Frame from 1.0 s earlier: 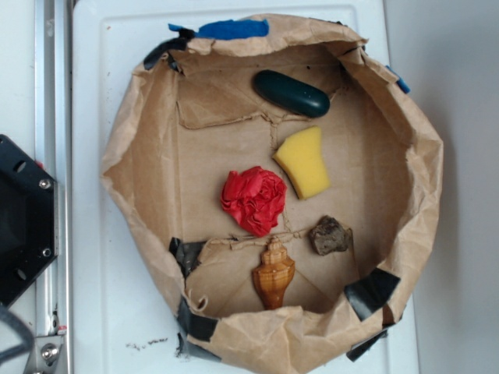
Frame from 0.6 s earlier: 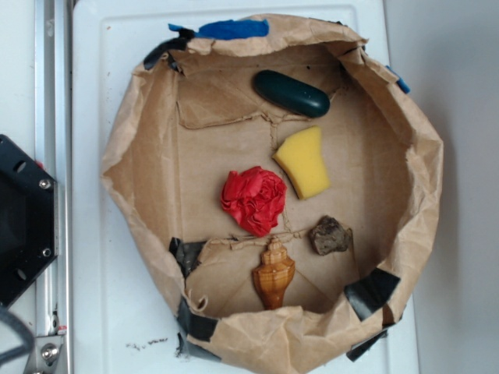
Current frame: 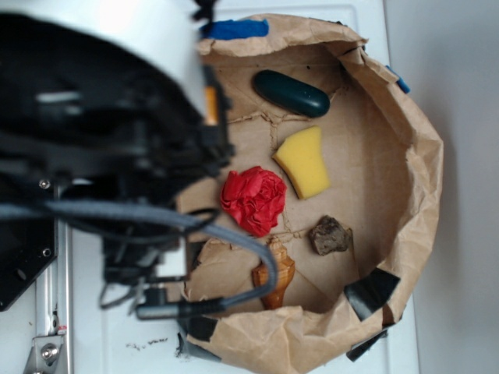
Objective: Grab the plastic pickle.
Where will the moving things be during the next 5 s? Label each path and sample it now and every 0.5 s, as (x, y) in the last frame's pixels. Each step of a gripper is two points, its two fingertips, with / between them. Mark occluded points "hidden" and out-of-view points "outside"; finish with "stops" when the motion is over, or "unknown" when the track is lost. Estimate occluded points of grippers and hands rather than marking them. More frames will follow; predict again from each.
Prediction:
dark green plastic pickle: (291, 93) (291, 93) hidden hidden hidden hidden hidden hidden hidden hidden (219, 121)
red crumpled paper ball: (253, 200) (253, 200) (253, 200) (253, 200) (257, 192) (258, 189) (257, 192) (257, 194) stops
yellow sponge: (303, 162) (303, 162) (303, 162) (303, 162) (303, 162) (308, 164) (315, 167) (320, 170) stops
robot gripper: (160, 125)/(152, 203) (232, 103)/(206, 167) (256, 92)/(229, 151) (280, 80)/(257, 130) (299, 77)/(281, 119) (309, 77)/(293, 113) (313, 79)/(299, 108) (316, 80)/(303, 104) (312, 79)/(299, 104) (272, 89)/(258, 119) (245, 109)/(229, 147)

